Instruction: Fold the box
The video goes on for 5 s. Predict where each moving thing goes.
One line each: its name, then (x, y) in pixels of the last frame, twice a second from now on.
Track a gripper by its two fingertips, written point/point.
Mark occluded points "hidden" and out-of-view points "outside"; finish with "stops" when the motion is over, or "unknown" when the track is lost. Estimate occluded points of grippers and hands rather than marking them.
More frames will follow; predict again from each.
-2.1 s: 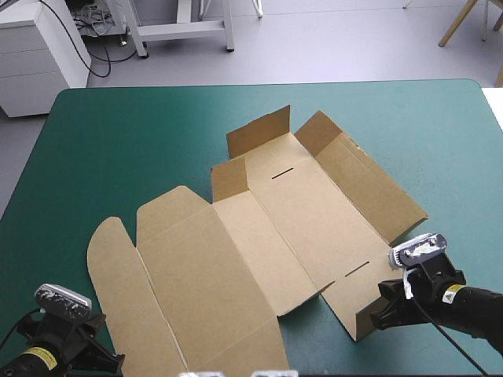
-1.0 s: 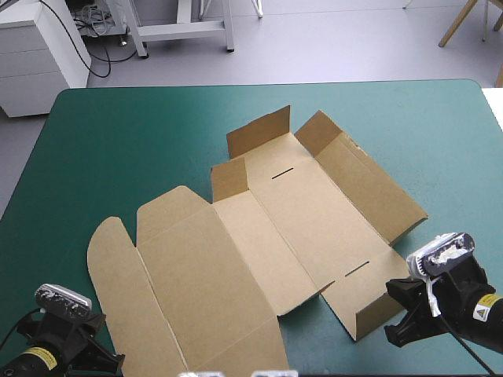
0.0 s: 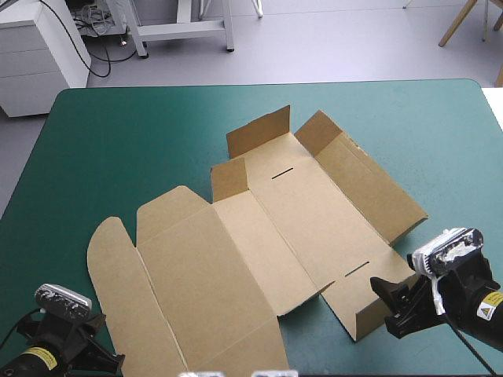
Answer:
brown cardboard box: (251, 251) (251, 251) (251, 251) (251, 251) (249, 250) (248, 249) (261, 246) (284, 241) (294, 237) (290, 232) (274, 234)
right gripper: (371, 280)/(409, 257) (336, 283)/(347, 273) (317, 291)/(334, 277) (298, 298)/(321, 280) (304, 295)/(322, 281) (311, 292)/(322, 281) (330, 277)/(339, 270) (357, 255)/(365, 251) (367, 231)/(374, 230) (346, 196)/(351, 195) (307, 177)/(310, 174)

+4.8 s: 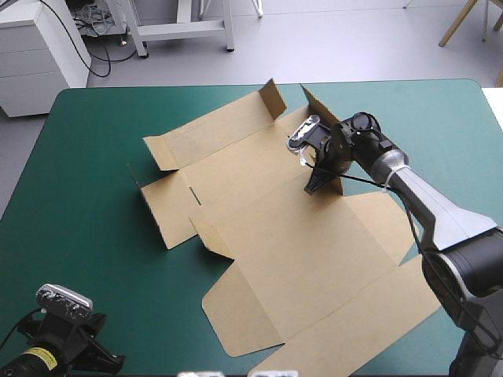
brown cardboard box: (288, 227) (260, 241) (239, 254) (238, 264) stops
left gripper: (101, 314)/(106, 316) (101, 303)/(106, 305) (101, 295)/(106, 298) (101, 295)/(106, 298) (101, 295)/(106, 298) (101, 295)/(106, 298) (100, 295)/(106, 298) (100, 295)/(106, 298) (100, 295)/(105, 298) (98, 292)/(103, 294) (103, 271)/(109, 273)
right gripper: (330, 174)/(335, 172) (282, 180)/(285, 176) (245, 185)/(245, 180) (238, 188)/(237, 184) (237, 195)/(236, 179) (244, 195)/(244, 169) (306, 190)/(317, 170) (377, 185)/(401, 174) (444, 193)/(480, 189) (449, 278)/(478, 276) (439, 292)/(468, 292)

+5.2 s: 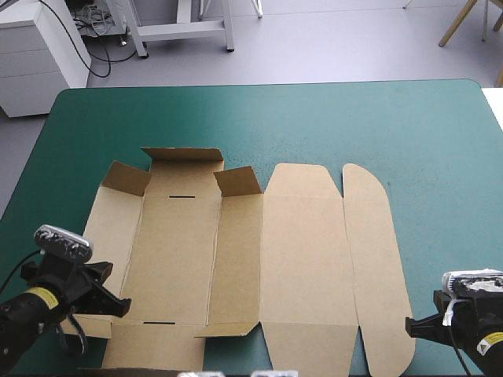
brown cardboard box: (238, 264) (238, 264) (238, 264) (238, 264) (238, 264) (238, 264) (238, 264) (239, 264) (240, 264) (245, 260) (250, 241)
left gripper: (106, 262)/(112, 265) (88, 215)/(94, 217) (77, 209)/(82, 216) (71, 230)/(75, 243) (64, 252)/(69, 270) (91, 269)/(85, 282) (114, 283)/(101, 289) (110, 285)/(104, 290) (109, 287)/(107, 291) (117, 273)/(114, 276) (125, 231)/(122, 234)

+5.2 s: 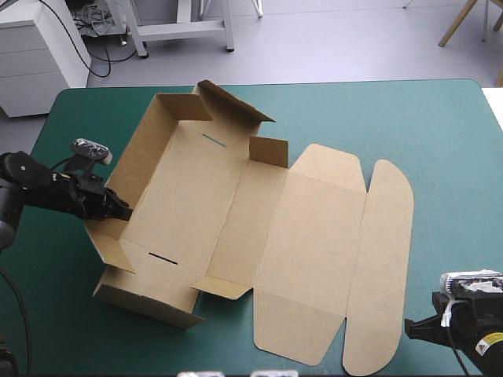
brown cardboard box: (250, 229) (257, 240) (274, 263) (282, 271) (284, 262) (287, 260) (289, 264) stops
left gripper: (127, 206)/(124, 208) (154, 177)/(152, 176) (212, 168)/(212, 164) (241, 166)/(241, 162) (240, 158)/(239, 154) (240, 160)/(239, 156) (242, 169)/(242, 164) (244, 174)/(244, 169) stops
right gripper: (435, 293)/(464, 292) (435, 293)/(464, 292) (435, 293)/(464, 292) (435, 293)/(464, 292) (435, 293)/(464, 292) (435, 293)/(464, 292) (435, 293)/(464, 292) (434, 293)/(465, 292) (431, 294)/(466, 292) (426, 293)/(470, 291) (419, 292)/(474, 289)

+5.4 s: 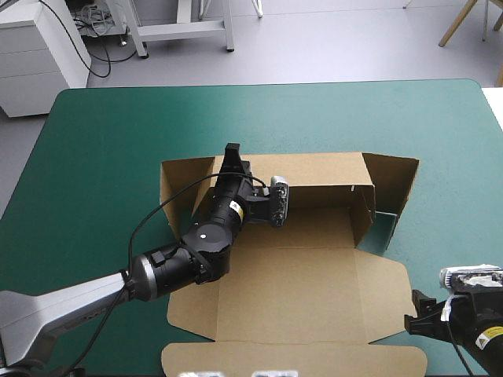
right gripper: (414, 291)/(477, 288) (413, 213)/(470, 208) (397, 163)/(446, 160) (378, 157)/(421, 159) (368, 173)/(407, 172) (369, 211)/(396, 196) (363, 219)/(389, 199) (355, 222)/(382, 201) (347, 224)/(376, 202) (344, 222)/(370, 202) (346, 213)/(363, 201)

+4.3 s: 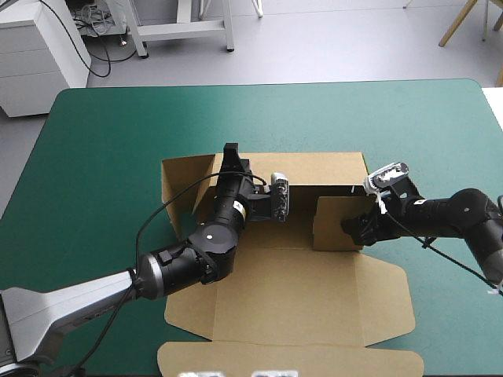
brown cardboard box: (282, 269) (284, 267) (286, 264) (285, 264) (279, 268) (277, 269) (279, 264) (283, 262) (288, 260) stops
left gripper: (244, 173)/(244, 167) (242, 172)/(242, 167) (241, 172)/(241, 166) (241, 175)/(244, 161) (250, 186)/(261, 161) (255, 195)/(276, 170) (221, 189)/(244, 169) (158, 177)/(175, 166) (95, 166)/(106, 162) (51, 163)/(59, 164) (43, 169)/(51, 170)
right gripper: (343, 225)/(373, 203) (345, 217)/(366, 202) (347, 208)/(360, 201) (349, 203)/(356, 200) (347, 204)/(354, 202) (350, 199)/(357, 197) (352, 186)/(360, 184) (343, 177)/(356, 174) (335, 168)/(351, 164) (330, 164)/(354, 159) (332, 160)/(363, 154)

